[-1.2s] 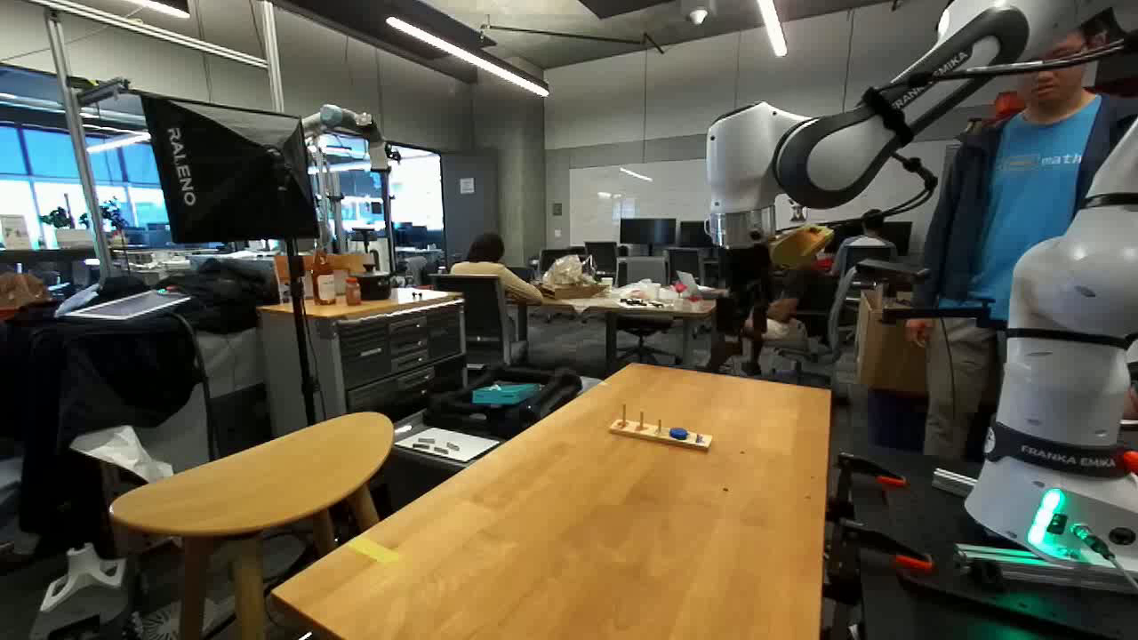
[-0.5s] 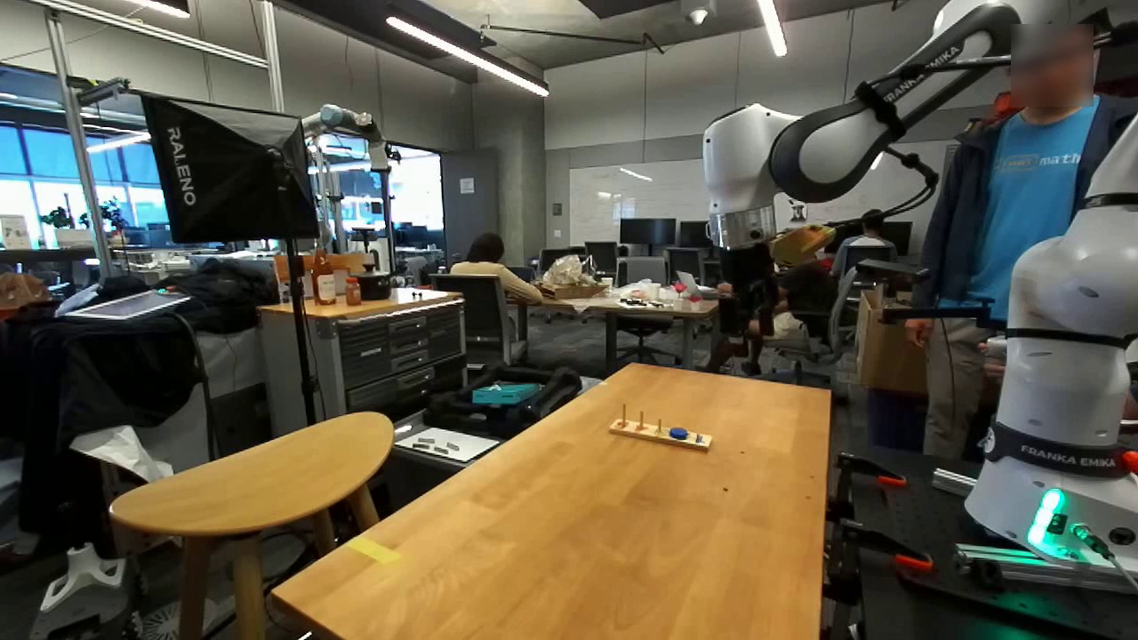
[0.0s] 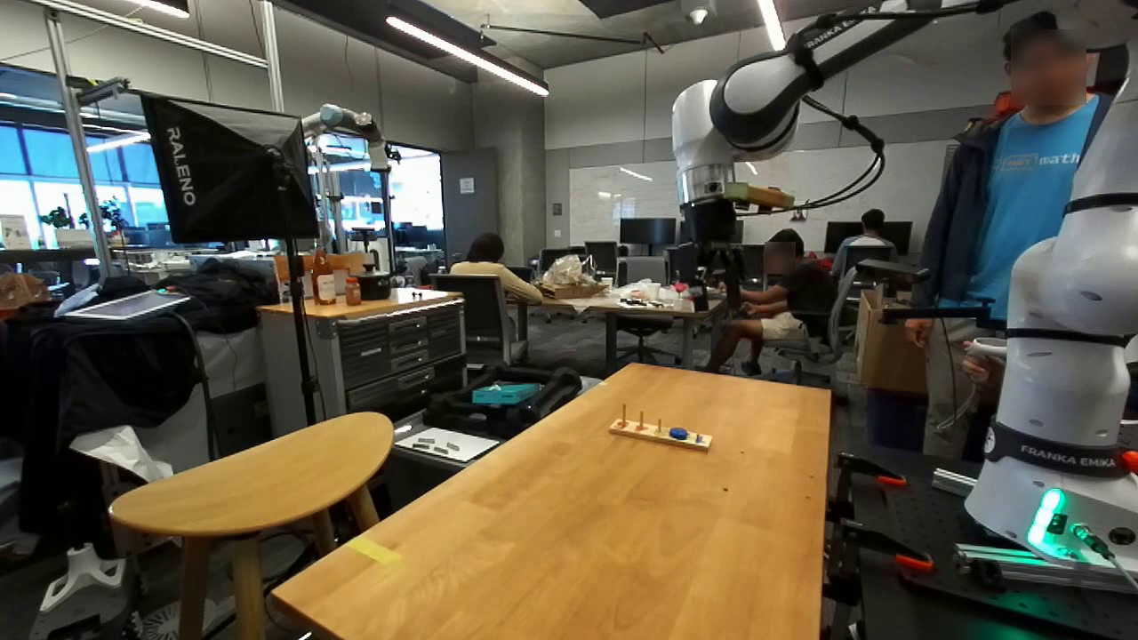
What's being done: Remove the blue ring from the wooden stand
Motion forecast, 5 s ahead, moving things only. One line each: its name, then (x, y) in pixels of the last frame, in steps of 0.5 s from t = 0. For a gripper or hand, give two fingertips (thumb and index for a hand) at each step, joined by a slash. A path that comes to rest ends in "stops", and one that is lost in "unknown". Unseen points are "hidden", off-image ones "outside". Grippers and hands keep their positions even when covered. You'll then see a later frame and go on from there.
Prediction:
blue ring: (679, 432) (679, 432) (679, 432) (679, 432) (679, 432) (679, 432) (679, 432) (676, 433) (672, 433) (667, 428) (661, 411)
hand on the right: (980, 350)/(964, 363) (967, 379)/(946, 386) (960, 412)/(939, 418) (954, 395)/(934, 401) (948, 378)/(928, 384) (939, 367)/(920, 373) (925, 369)/(905, 373) (917, 369)/(898, 373) (912, 368)/(894, 373) (911, 362)/(892, 368) (918, 345)/(897, 351)
gripper: (735, 309)/(705, 313) (699, 305)/(673, 309) (695, 329)/(674, 339) (691, 345)/(669, 355) (687, 364)/(666, 376) (705, 395)/(684, 409) (705, 412)/(685, 426) (696, 423)/(676, 436) (684, 429)/(666, 442) (670, 431)/(661, 437) (669, 430)/(659, 436)

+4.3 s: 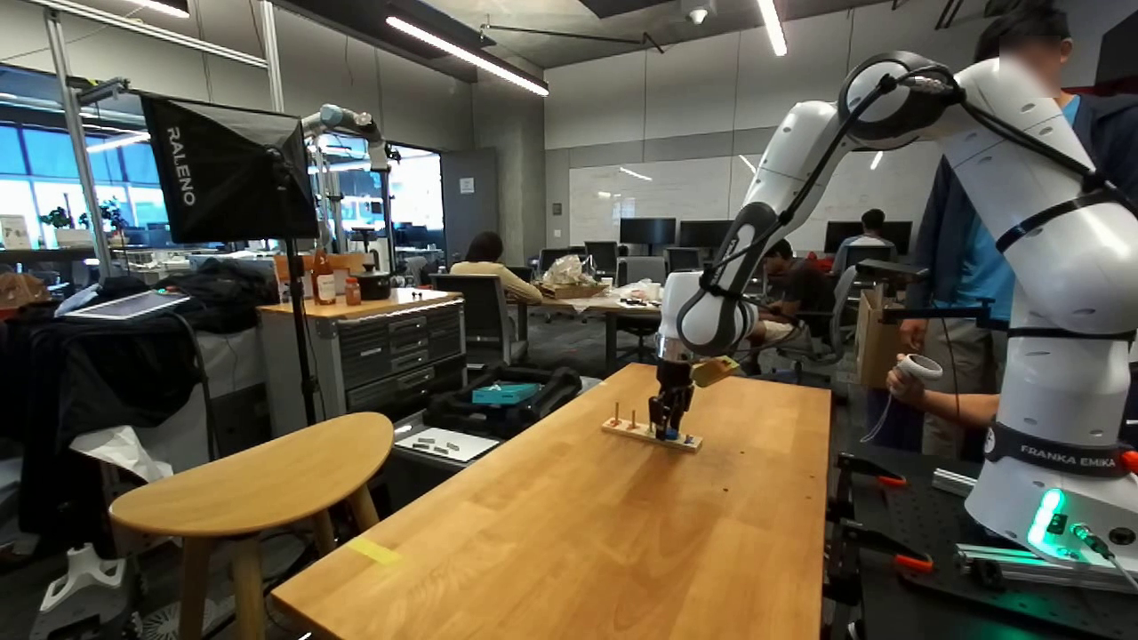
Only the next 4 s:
blue ring: (669, 434) (663, 416) (657, 399) (658, 382) (677, 370) (696, 390) (699, 418) stops
hand on the right: (909, 368)/(891, 373) (915, 351)/(895, 357) (922, 333)/(900, 340) (933, 335)/(910, 340) (947, 372)/(926, 373) (930, 394)/(911, 396) (917, 389)/(900, 395) (943, 336)/(925, 342) (962, 297)/(944, 304)
gripper: (673, 431)/(662, 439) (670, 431)/(661, 437) (661, 412)/(651, 417) (660, 380)/(648, 385) (684, 367)/(671, 372) (705, 389)/(692, 395) (707, 417)/(694, 424) (703, 412)/(677, 426) (694, 368)/(671, 382)

